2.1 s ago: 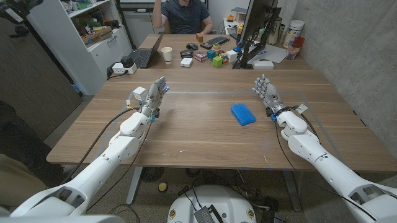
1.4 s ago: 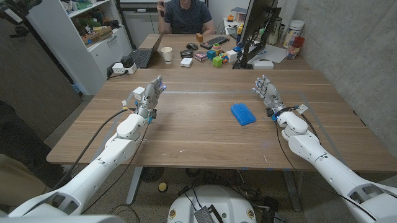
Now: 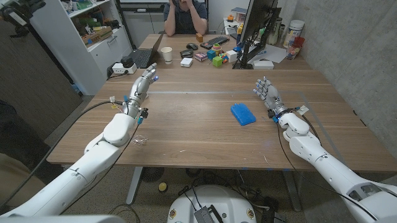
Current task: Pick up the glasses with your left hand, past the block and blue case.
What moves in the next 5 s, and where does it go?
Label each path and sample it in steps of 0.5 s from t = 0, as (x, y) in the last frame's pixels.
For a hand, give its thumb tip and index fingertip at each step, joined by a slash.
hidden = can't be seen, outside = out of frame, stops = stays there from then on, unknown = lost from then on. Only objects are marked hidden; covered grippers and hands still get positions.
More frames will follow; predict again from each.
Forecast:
left robot hand: (157, 77)/(156, 64) (153, 70)/(154, 60) (152, 69)/(152, 56) (151, 73)/(150, 56) (148, 78)/(148, 59) (141, 84)/(144, 63) (135, 91)/(139, 71) (130, 98)/(136, 78) (126, 106)/(134, 84) (122, 114)/(132, 91) (118, 121)/(130, 98)

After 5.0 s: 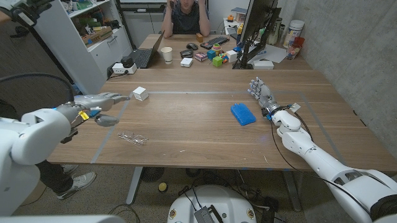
left robot hand: (118, 121)/(130, 98) (117, 125)/(130, 103) (117, 129)/(129, 107) (118, 133)/(130, 112) (119, 137)/(130, 117) (120, 139)/(131, 120) (122, 140)/(133, 121) (125, 141)/(136, 123) (128, 142)/(138, 128) (129, 142)/(138, 133) (130, 141)/(137, 134)

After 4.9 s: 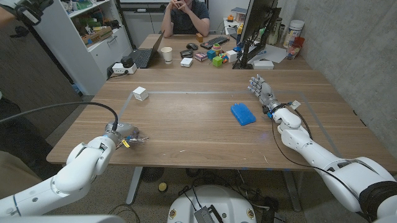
clear glasses: (135, 139) (136, 136) (137, 135) (136, 134) (138, 134) (143, 135) (145, 134) (145, 131) (148, 124) (149, 116) (151, 110)
left robot hand: (130, 141)/(138, 134) (131, 140)/(137, 134) (132, 138)/(135, 133) (130, 138)/(134, 131) (132, 138)/(135, 132) (136, 138)/(140, 132) (138, 138)/(143, 132) (139, 133)/(146, 127) (140, 125)/(148, 119) (141, 119)/(148, 112) (143, 113)/(149, 106)
right robot hand: (259, 83)/(257, 75) (262, 81)/(261, 72) (265, 79)/(265, 70) stops

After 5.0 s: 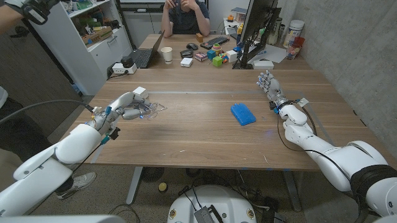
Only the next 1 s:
clear glasses: (151, 110) (153, 103) (154, 95)
left robot hand: (143, 113)/(149, 106) (145, 106)/(151, 98) (146, 98)/(153, 90)

